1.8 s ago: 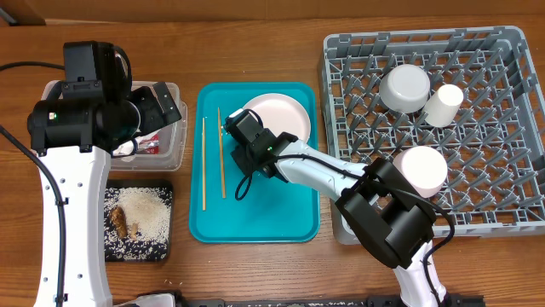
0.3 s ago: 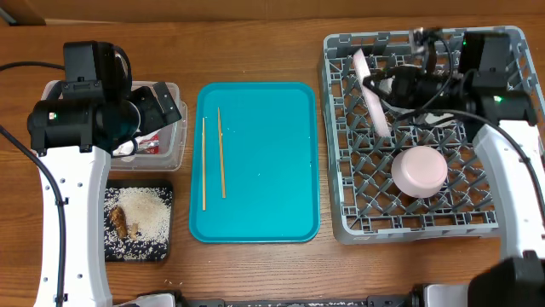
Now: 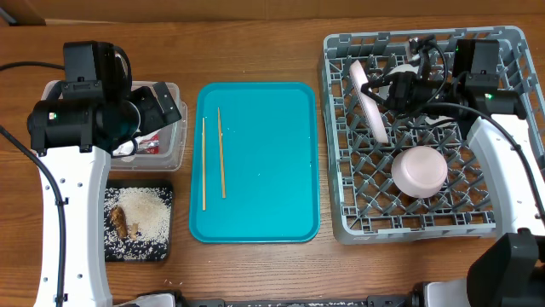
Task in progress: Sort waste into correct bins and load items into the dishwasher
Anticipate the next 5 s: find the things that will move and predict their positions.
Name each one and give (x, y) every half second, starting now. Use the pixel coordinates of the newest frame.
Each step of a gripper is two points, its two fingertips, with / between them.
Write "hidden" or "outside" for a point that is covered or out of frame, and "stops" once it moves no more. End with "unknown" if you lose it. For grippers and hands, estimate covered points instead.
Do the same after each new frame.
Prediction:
pink plate: (369, 101) (370, 97) (363, 109) (363, 109) (363, 109) (372, 111) (381, 113) (389, 113) (393, 113) stops
robot's right gripper: (363, 89)/(364, 89) (370, 83)/(370, 83) (392, 79)/(402, 87) (395, 77)/(401, 80) (334, 96)/(334, 96) (370, 96)/(370, 96) (389, 95)/(396, 95) (392, 85)/(400, 85) (307, 107)/(316, 105) (232, 140)/(261, 134) (216, 165)/(230, 160)

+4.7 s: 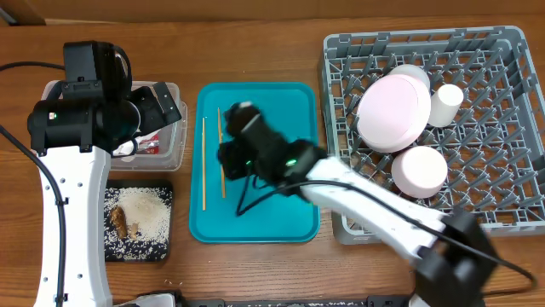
wooden chopstick: (221, 153) (221, 153) (221, 153) (222, 152) (224, 152) (225, 151) (227, 151) (226, 151) (243, 145) (287, 129) (331, 113)
robot's right gripper: (221, 155)/(237, 150) (218, 166)/(230, 162) (217, 168)/(225, 165) (218, 173)/(226, 170) (227, 170)/(232, 169) (234, 166)/(238, 165) (233, 170)/(237, 169) (234, 171)/(234, 171) (235, 173)/(235, 173) (253, 145)/(253, 145) (329, 126)/(329, 126)

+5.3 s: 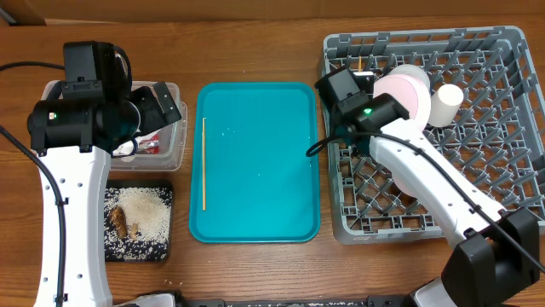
wooden chopstick: (358, 104) (353, 110) (348, 117) (338, 127) stops
wooden chopstick: (204, 164) (204, 164) (204, 164) (204, 164) (204, 164) (204, 164) (204, 164) (207, 163) (210, 163) (216, 162) (224, 160)
robot's right gripper: (358, 124)/(358, 124) (355, 128)/(355, 128) (351, 130)/(358, 129) (322, 127)/(328, 126) (248, 136)/(253, 136) (206, 165)/(212, 163) (208, 166)/(208, 166) (206, 170)/(206, 170) (202, 180)/(202, 180) (206, 181)/(206, 181) (227, 170)/(227, 170)

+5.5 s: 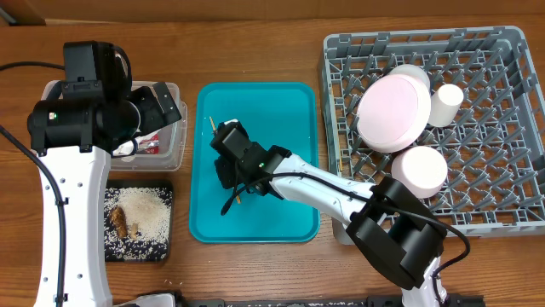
wooden chopstick: (225, 160) (225, 160) (225, 160) (225, 160) (225, 160) (225, 160) (224, 159) (230, 156) (233, 154) (233, 154) (249, 142)
robot's right gripper: (225, 166)/(232, 163) (224, 170)/(235, 162) (220, 175)/(230, 166) (223, 176)/(234, 168) (223, 176)/(233, 168) (227, 175)/(232, 170) (232, 170)/(233, 169) (241, 166)/(242, 165) (242, 167)/(245, 165) (246, 169)/(246, 168) (248, 168)/(249, 168)

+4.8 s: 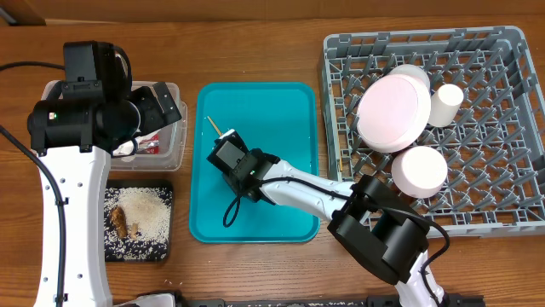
wooden chopstick: (233, 154) (273, 125) (313, 95) (338, 113) (343, 122) stops
robot's right gripper: (246, 168)/(246, 168) (253, 155)/(253, 155) (323, 118)/(324, 118) (354, 120)/(354, 120) (347, 123)/(358, 121) (338, 114)/(354, 112) (303, 111)/(342, 105) (302, 112)/(341, 105) (301, 112)/(341, 105) (302, 112)/(341, 105) (352, 75)/(407, 65)

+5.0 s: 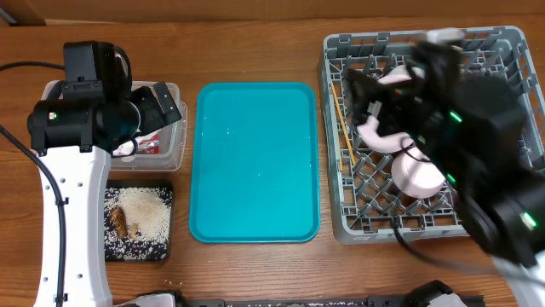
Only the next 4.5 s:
robot's left gripper: (130, 128)/(174, 106) (130, 128)/(174, 106) (130, 128)/(174, 106) (131, 128)/(174, 106) (131, 128)/(174, 106) (131, 128)/(174, 106) (131, 128)/(174, 106) (132, 130)/(176, 109) (137, 184)/(181, 165) (143, 170)/(184, 164)
robot's right gripper: (352, 75)/(407, 65) (464, 136)/(532, 131) (463, 162)/(521, 164) (424, 160)/(468, 161) (407, 168)/(447, 174) stops

